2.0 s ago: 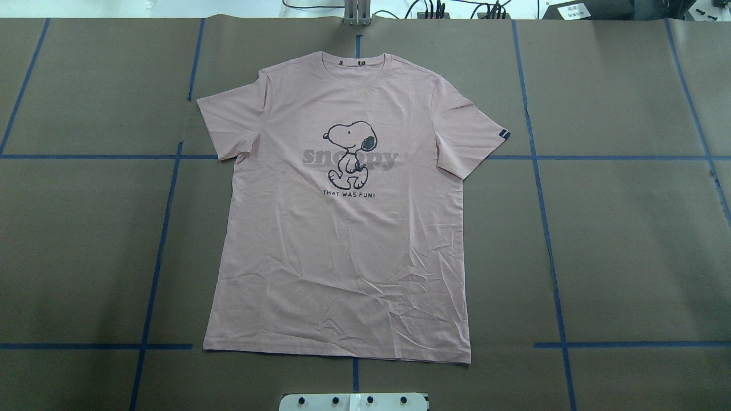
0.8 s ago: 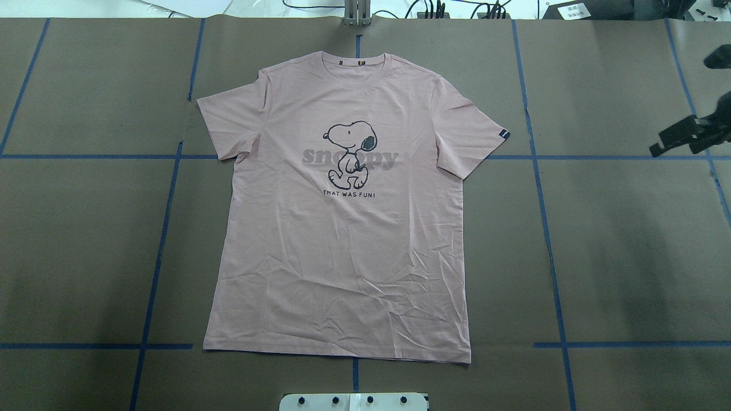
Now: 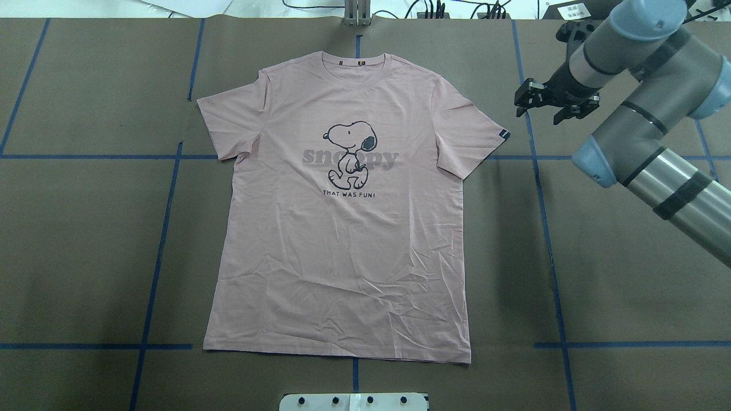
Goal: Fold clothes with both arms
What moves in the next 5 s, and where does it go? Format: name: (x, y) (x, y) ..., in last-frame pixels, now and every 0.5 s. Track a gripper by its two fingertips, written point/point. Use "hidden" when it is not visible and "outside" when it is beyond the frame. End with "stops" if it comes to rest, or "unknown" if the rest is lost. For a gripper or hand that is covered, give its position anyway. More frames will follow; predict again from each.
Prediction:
robot's left gripper: outside outside outside outside outside outside outside outside outside (63, 148)/(98, 147) (116, 118)/(151, 117)
robot's right gripper: (499, 117)/(528, 125) (491, 124)/(517, 132) (494, 128)/(513, 134) (499, 131)/(500, 131) (462, 128)/(463, 129) (423, 122)/(424, 122) (416, 115)/(418, 115) (403, 104)/(428, 113) (442, 103)/(477, 122) (505, 112)/(541, 134) (552, 119)/(588, 135)

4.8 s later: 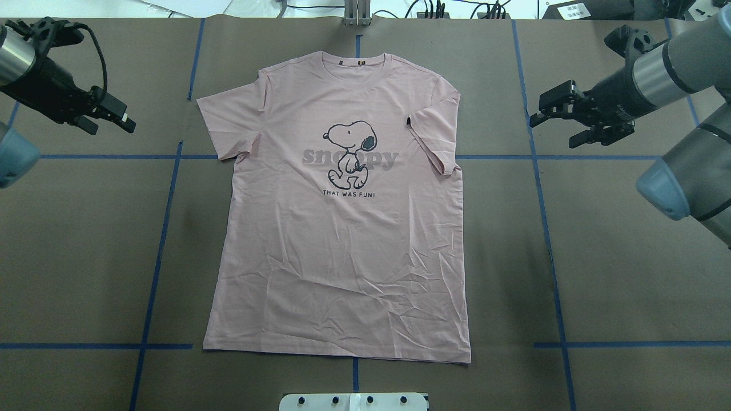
robot's left gripper: (99, 131)/(134, 130) (120, 111)/(154, 110) (120, 110)/(154, 110) (150, 108)/(181, 110) (175, 105)/(201, 110) (181, 101)/(203, 106) (186, 102)/(205, 106) (192, 102)/(209, 106) (197, 102)/(210, 104) (218, 97)/(219, 97) (273, 117)/(273, 117)
robot's right gripper: (532, 123)/(569, 142) (569, 107)/(605, 123) (577, 103)/(613, 119) (609, 110)/(645, 121) (630, 118)/(666, 129) stops

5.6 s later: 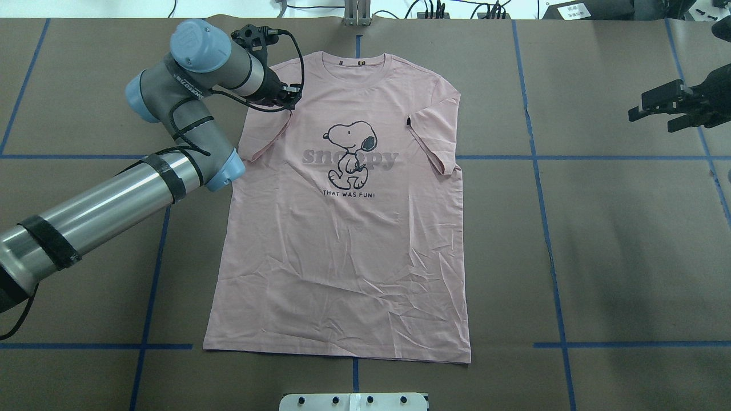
robot's left gripper: (293, 103)/(293, 103) (283, 102)/(293, 102) (256, 135)/(279, 132) (233, 158)/(259, 154) (228, 161)/(257, 156) (225, 162)/(256, 157) (225, 162)/(256, 157) (223, 162)/(254, 157) (219, 165)/(249, 160) (214, 190)/(245, 182) (200, 264)/(231, 255)
robot's right gripper: (630, 117)/(667, 127) (607, 120)/(644, 131) (507, 179)/(545, 199) (462, 277)/(499, 299) (458, 334)/(490, 355) (448, 354)/(479, 375) (448, 353)/(477, 374) (455, 355)/(478, 370) (465, 361)/(465, 361) (460, 356)/(461, 357) (459, 356)/(459, 357)

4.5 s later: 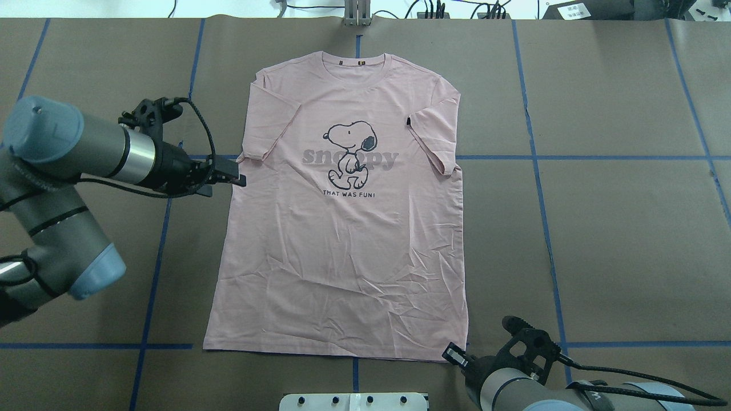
pink Snoopy T-shirt: (345, 212) (345, 212) (345, 212) (345, 212) (345, 212) (345, 212) (345, 212) (346, 215) (349, 228) (351, 228) (349, 193)
robot's left gripper: (214, 191)/(245, 183) (199, 265)/(230, 256) (180, 320)/(216, 307) (199, 334)/(237, 321) (211, 342)/(250, 329) (197, 351)/(235, 339) (204, 350)/(225, 343) (220, 348)/(220, 348) (233, 383)/(234, 382) (234, 366)/(235, 366) (237, 250)/(238, 249)
robot's right gripper: (460, 356)/(460, 357) (459, 356)/(459, 357) (458, 357)/(458, 357) (458, 355)/(458, 355) (458, 355)/(458, 356) (458, 355)/(458, 355) (458, 355)/(458, 355) (458, 353)/(459, 354) (477, 367)/(477, 367) (482, 333)/(482, 333) (457, 229)/(457, 230)

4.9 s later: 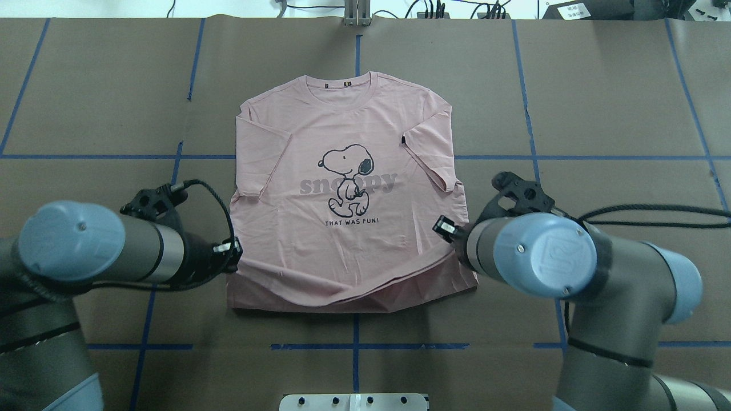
pink Snoopy T-shirt: (349, 196) (348, 177) (343, 161) (342, 157) (341, 153) stops
robot's left gripper: (234, 270)/(235, 269) (244, 169)/(245, 169) (229, 128)/(230, 128) (234, 121)/(234, 120) (228, 109)/(228, 109) (226, 109)/(227, 109) (229, 109)/(230, 108) (230, 109)/(230, 109) (228, 108)/(236, 105) (229, 105)/(244, 98) (229, 111)/(243, 104)
robot's right gripper: (458, 245)/(458, 246) (461, 174)/(461, 174) (455, 129)/(455, 129) (450, 117)/(450, 117) (450, 102)/(450, 102) (452, 99)/(452, 99) (454, 89)/(454, 89) (450, 99)/(450, 99) (444, 102)/(459, 105) (444, 115)/(464, 121) (450, 179)/(474, 190)

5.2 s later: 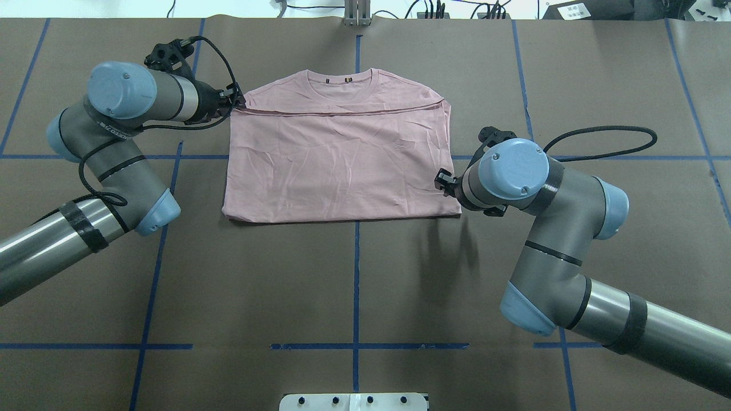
pink Snoopy T-shirt: (342, 150) (342, 150) (342, 150) (342, 150) (346, 156) (378, 217) (411, 290) stops
robot's left gripper: (229, 112)/(244, 105) (229, 115)/(243, 108) (229, 115)/(243, 108) (229, 116)/(243, 109) (229, 115)/(244, 108) (242, 112)/(257, 105) (245, 129)/(261, 121) (234, 211)/(261, 194) (254, 276)/(283, 257) (254, 282)/(280, 266) (256, 283)/(275, 271)
robot's right gripper: (447, 192)/(471, 205) (443, 207)/(466, 218) (445, 209)/(465, 219) (454, 213)/(455, 213) (459, 246)/(460, 247) (476, 371)/(477, 372) outside (452, 396)/outside (455, 309)/(501, 336) (452, 295)/(496, 322) (454, 293)/(498, 320)

